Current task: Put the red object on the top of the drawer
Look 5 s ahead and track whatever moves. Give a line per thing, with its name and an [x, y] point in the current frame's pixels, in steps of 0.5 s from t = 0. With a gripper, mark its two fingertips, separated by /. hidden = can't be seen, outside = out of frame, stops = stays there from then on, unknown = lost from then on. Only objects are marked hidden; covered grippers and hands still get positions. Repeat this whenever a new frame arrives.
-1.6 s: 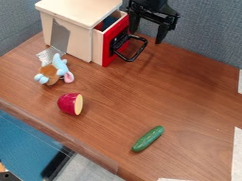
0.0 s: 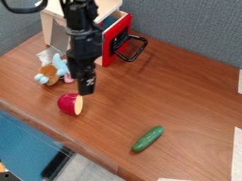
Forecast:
red toy sweet potato half: [70, 104] [70, 102] [70, 102] [69, 103] [70, 103] [76, 71] [83, 39] [90, 6] [84, 1] [82, 2] [82, 2]
black robot gripper: [74, 77]/[87, 94] [64, 83]/[75, 103] [60, 89]/[70, 110] [63, 95]/[74, 115] [65, 98]/[77, 118] [70, 67]/[85, 83] [76, 37]/[92, 48] [82, 6]/[100, 13] [73, 2]/[95, 7] [69, 5]/[92, 11] outside

